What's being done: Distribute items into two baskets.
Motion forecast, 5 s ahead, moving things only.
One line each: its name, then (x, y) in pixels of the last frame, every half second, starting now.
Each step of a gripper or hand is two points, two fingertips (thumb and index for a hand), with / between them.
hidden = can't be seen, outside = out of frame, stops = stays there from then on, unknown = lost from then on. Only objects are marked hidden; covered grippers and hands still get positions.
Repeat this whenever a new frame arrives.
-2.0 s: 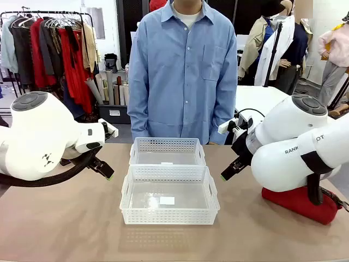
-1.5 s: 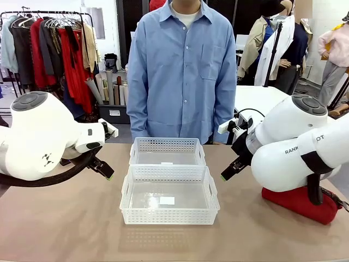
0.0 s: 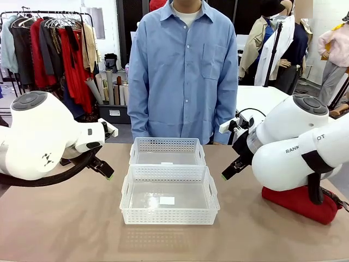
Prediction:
hand on the right: (214, 149)/(218, 154) (215, 149)/(219, 154) (216, 149)/(220, 154) (217, 146)/(222, 149) (224, 140)/(232, 143) (240, 130)/(252, 134) (251, 134)/(272, 141) (244, 135)/(264, 143) (245, 137)/(266, 145) (247, 137)/(268, 145) (251, 141)/(273, 151)
robot's left gripper: (110, 178)/(92, 166) (101, 163)/(82, 154) (64, 136)/(48, 130) (44, 121)/(28, 120) (25, 110)/(14, 111) (24, 105)/(17, 108) stops
robot's right gripper: (240, 165)/(223, 177) (251, 153)/(232, 162) (283, 133)/(265, 137) (314, 124)/(302, 121) (337, 126)/(327, 122) (343, 127)/(335, 122) (346, 126)/(338, 121) (346, 128)/(338, 123) (346, 129)/(338, 123) (333, 134)/(323, 134) (319, 146)/(312, 158)

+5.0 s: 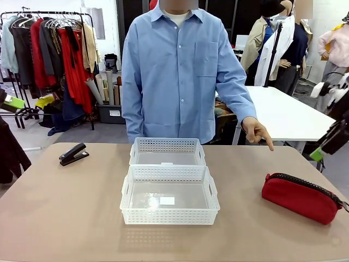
hand on the right: (251, 141)/(273, 151) (255, 144)/(276, 154) (256, 145)/(277, 155) (257, 146)/(277, 156) (257, 146)/(277, 157) (252, 145)/(271, 156) (232, 144)/(245, 151) (211, 145)/(216, 149) (208, 149)/(212, 154) stops
robot's right gripper: (319, 146)/(312, 158) (311, 156)/(310, 174) (305, 161)/(305, 179) (307, 170)/(307, 188) (309, 183)/(310, 199) (307, 190)/(309, 206) (306, 195)/(308, 211) (305, 200)/(307, 213) (306, 205)/(307, 210) (306, 207)/(306, 208) (302, 203)/(302, 204)

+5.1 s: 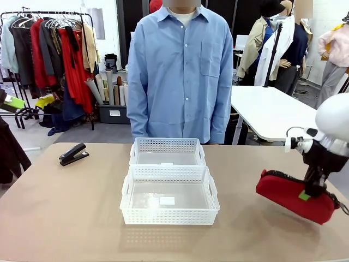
red zippered pouch: (296, 196) (299, 164) (297, 145) (297, 145) (297, 145) (297, 145) (297, 145) (297, 145) (295, 145) (286, 145) (264, 139)
hand on the left: outside outside outside outside (179, 115)/(180, 120) (179, 110)/(174, 115) (178, 109)/(169, 116) (177, 114)/(168, 121) (176, 115)/(167, 122) (177, 116)/(168, 122) (178, 118)/(168, 126)
hand on the right: (210, 150)/(214, 155) (217, 150)/(221, 156) outside outside outside (203, 149)/(207, 154) (203, 149)/(207, 154) (203, 148)/(207, 154) outside outside outside
robot's right gripper: (301, 199)/(301, 200) (305, 163)/(306, 164) (302, 146)/(303, 147) (302, 146)/(303, 147) (302, 146)/(303, 147) (302, 146)/(303, 147) (302, 146)/(303, 147) (302, 146)/(303, 147) (302, 146)/(303, 147) (292, 146)/(293, 147) (269, 139)/(269, 140)

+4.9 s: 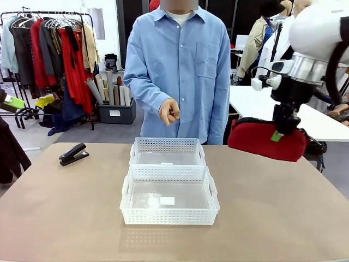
red zippered pouch: (267, 140) (251, 138) (235, 137) (221, 138) (229, 141) (260, 147) (290, 153) (303, 156) stops
hand on the left: (178, 118)/(168, 126) (178, 120)/(168, 128) (180, 116)/(172, 122) (187, 91)/(182, 86) (204, 57)/(193, 38) (199, 58)/(189, 39) (195, 59)/(184, 40) (193, 65)/(183, 49) (188, 90)/(182, 84) (182, 123)/(171, 131) (176, 138)/(163, 154)
robot's right gripper: (273, 140)/(274, 141) (256, 138)/(256, 139) (239, 138)/(239, 138) (225, 138)/(225, 139) (237, 139)/(238, 140) (311, 153)/(312, 154) (307, 155)/(308, 156) stops

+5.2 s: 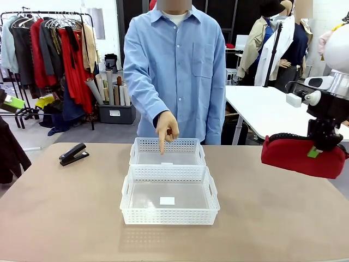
red zippered pouch: (303, 156) (293, 157) (275, 160) (255, 164) (232, 166) (214, 169) (197, 171) (179, 174) (172, 177) (170, 184) (170, 192)
hand on the left: (175, 138)/(162, 154) (175, 137)/(162, 154) (174, 137)/(162, 154) (175, 137)/(163, 154) (175, 137)/(163, 154) (174, 138)/(162, 155) (173, 139)/(161, 156) (171, 140)/(159, 156) (170, 141)/(158, 157) (172, 134)/(164, 146) (176, 124)/(171, 131)
robot's right gripper: (309, 156)/(310, 157) (297, 158)/(297, 159) (281, 160)/(282, 161) (263, 164)/(264, 166) (239, 167)/(240, 168) (212, 166)/(213, 167) (194, 166)/(194, 167) (184, 172)/(184, 173) (178, 175)/(178, 177) (176, 185)/(176, 186) (176, 191)/(176, 192)

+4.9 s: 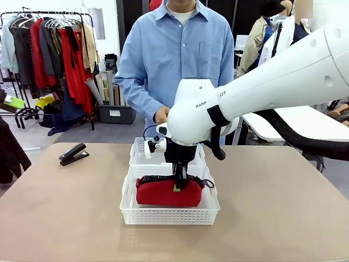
hand on the left: (176, 124)/(171, 131) outside outside outside outside outside outside outside outside outside (156, 140)/(153, 146)
robot's right gripper: (176, 190)/(176, 191) (176, 191)/(176, 194) (176, 178)/(179, 189) (185, 163)/(188, 181) (186, 164)/(190, 181) (186, 165)/(190, 182) (186, 165)/(190, 182) (200, 159)/(201, 175) (262, 144)/(260, 151) (308, 125)/(304, 119) (321, 129)/(315, 120)

